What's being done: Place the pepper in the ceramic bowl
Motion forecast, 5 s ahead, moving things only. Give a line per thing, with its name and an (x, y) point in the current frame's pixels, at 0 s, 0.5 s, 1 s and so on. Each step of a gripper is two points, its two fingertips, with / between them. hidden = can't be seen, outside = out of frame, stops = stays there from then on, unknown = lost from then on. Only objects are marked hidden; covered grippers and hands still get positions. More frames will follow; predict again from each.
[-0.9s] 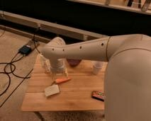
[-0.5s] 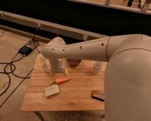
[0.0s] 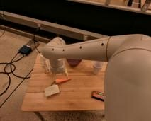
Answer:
robot's right gripper: (53, 79)/(68, 78) (53, 79)/(68, 78) (53, 79)/(68, 78) (53, 80)/(68, 78) (53, 80)/(68, 78) (54, 80)/(68, 78) (57, 79)/(70, 76) (58, 77)/(70, 75) (56, 80)/(67, 74) (58, 82)/(66, 74) (59, 83)/(64, 73)

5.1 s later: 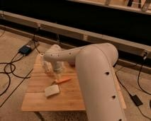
orange carrot-shaped pepper: (62, 81) (62, 81) (62, 81) (62, 81) (64, 78) (66, 75) (70, 70) (75, 65) hidden hidden hidden
robot's right gripper: (59, 83)/(64, 73) (58, 86)/(62, 75) (59, 88)/(62, 77) (60, 87)/(62, 77) (62, 83)/(63, 79) (63, 77)/(64, 77) (70, 70)/(70, 69) (75, 65)/(75, 64) (76, 61)/(76, 61) (76, 59)/(76, 58) (73, 60)/(77, 55)

